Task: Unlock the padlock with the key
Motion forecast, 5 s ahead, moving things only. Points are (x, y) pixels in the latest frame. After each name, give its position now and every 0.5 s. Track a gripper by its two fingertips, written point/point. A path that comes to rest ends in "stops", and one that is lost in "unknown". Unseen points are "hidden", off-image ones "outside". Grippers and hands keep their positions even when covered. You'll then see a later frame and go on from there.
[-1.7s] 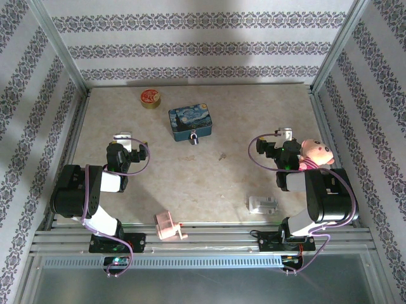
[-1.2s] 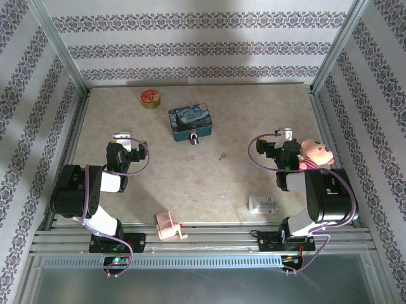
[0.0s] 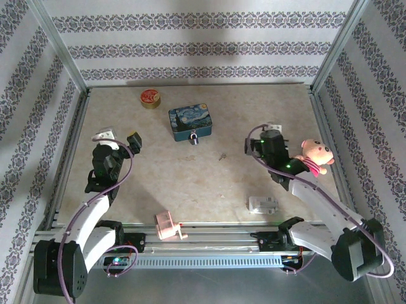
robot's left gripper: (113, 138)/(134, 133) (118, 143)/(137, 135) (119, 149)/(137, 140) (121, 151)/(138, 142) (123, 152)/(140, 143) (123, 153)/(141, 144) (124, 151)/(142, 142) (139, 148)/(156, 142) (170, 148)/(184, 149) (198, 153)/(203, 160) (207, 147)/(212, 155)
robot's right gripper: (252, 140)/(275, 142) (230, 151)/(249, 149) (225, 156)/(237, 154) (216, 156)/(226, 154) (221, 155)/(226, 155) (221, 156)/(225, 155) (225, 156)/(225, 156) (222, 154)/(222, 154) (217, 147)/(217, 147) (209, 143)/(209, 143) (207, 143)/(207, 143)

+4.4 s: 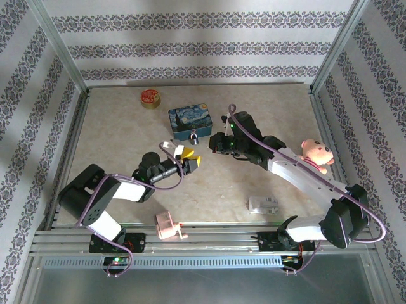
small metal key: hidden hidden hidden hidden hidden hidden (207, 146) hidden (214, 139) (212, 142) (208, 142)
robot's left gripper: (193, 151)/(200, 157) (206, 149)/(212, 157) (208, 146)/(212, 152) (207, 145)/(210, 150) (208, 147)/(208, 147) (200, 141)/(200, 141) (203, 142)/(203, 142) (203, 142)/(203, 142) (188, 135)/(203, 155) (181, 135)/(196, 154) (201, 139)/(205, 142)
robot's right gripper: (210, 143)/(210, 143) (208, 143)/(208, 143) (207, 143)/(207, 143) (207, 143)/(207, 143) (207, 144)/(207, 144) (211, 140)/(217, 141) (206, 145)/(212, 146) (201, 147)/(204, 147) (210, 142)/(210, 142) (213, 142)/(213, 142) (209, 143)/(209, 143)

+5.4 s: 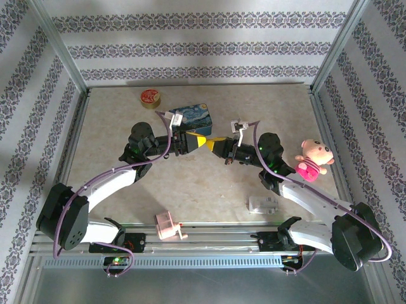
small metal key: (206, 141) (206, 141) (206, 148) (206, 155) (206, 162) (205, 162) (204, 162) (204, 160) (204, 162) (204, 164) (204, 166)
robot's left gripper: (204, 138)/(205, 139) (205, 139)/(205, 139) (204, 140)/(204, 140) (197, 140)/(197, 140) (203, 158)/(203, 158) (202, 162)/(202, 162) (202, 163)/(202, 164) (200, 163)/(200, 163) (201, 167)/(201, 167) stops
robot's right gripper: (207, 143)/(207, 143) (207, 142)/(207, 142) (206, 142)/(206, 142) (209, 145)/(214, 140) (213, 153)/(218, 145) (209, 163)/(217, 156) (200, 166)/(209, 158) (210, 164)/(217, 157) (211, 170)/(214, 161) (207, 164)/(209, 157) (206, 165)/(207, 160)

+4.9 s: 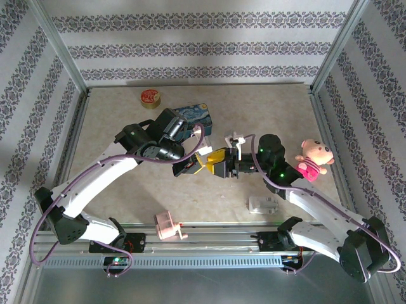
small metal key: (204, 166) (204, 166) (203, 165) (203, 164) (205, 160) (212, 154) (220, 153) (228, 152) (234, 153) (236, 153) (237, 154)
robot's left gripper: (202, 168)/(202, 168) (201, 168)/(201, 168) (200, 166)/(200, 166) (200, 165)/(200, 165) (195, 154)/(201, 167) (172, 128)/(193, 141) (161, 138)/(183, 140) (165, 147)/(186, 142) (181, 142)/(198, 139) (184, 136)/(199, 135) (189, 135)/(202, 134)
robot's right gripper: (206, 165)/(207, 159) (205, 166)/(206, 162) (206, 166)/(206, 163) (206, 165)/(206, 164) (208, 164)/(208, 164) (216, 156)/(216, 156) (222, 155)/(222, 155) (231, 155)/(231, 155) (237, 155)/(237, 155) stops

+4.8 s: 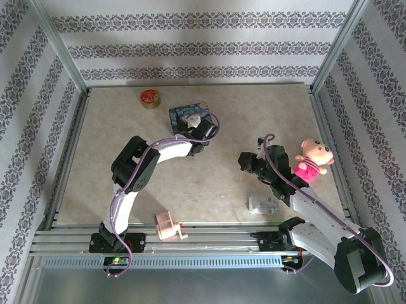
small metal key: (237, 154) (238, 153) (239, 155) (240, 158) (239, 164) (236, 178) (237, 180) (229, 176) (213, 169) (212, 168) (212, 166)
blue Starry Night tin box: (191, 121) (191, 120) (191, 121) (191, 123) (191, 127) (193, 138) (196, 141) stops
robot's left gripper: (187, 136)/(201, 135) (189, 137)/(201, 136) (192, 137)/(203, 135) (193, 137)/(196, 136) (190, 147)/(195, 146) (194, 160)/(199, 158) (201, 161)/(205, 159) (204, 162)/(208, 159) stops
robot's right gripper: (239, 156)/(239, 156) (239, 155)/(239, 155) (240, 157)/(240, 157) (240, 157)/(240, 157) (241, 165)/(241, 165) (236, 178)/(236, 178) (239, 184)/(239, 184) (235, 185)/(235, 185) (217, 171)/(217, 171) stops

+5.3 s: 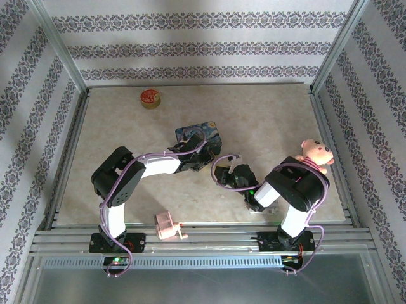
robot's left gripper: (206, 161)/(210, 158) (206, 160)/(210, 157) (206, 159)/(209, 156) (205, 159)/(209, 156) (205, 158)/(209, 155) (206, 157)/(209, 154) (206, 158)/(209, 154) (207, 159)/(211, 156) (209, 159)/(213, 156) (210, 158)/(213, 155) (211, 160)/(219, 152)
robot's right gripper: (216, 167)/(216, 167) (216, 166)/(216, 166) (213, 165)/(213, 165) (212, 165)/(212, 165) (212, 164)/(212, 164) (213, 163)/(213, 163) (213, 163)/(213, 163) (213, 163)/(213, 163) (213, 161)/(213, 161) stops

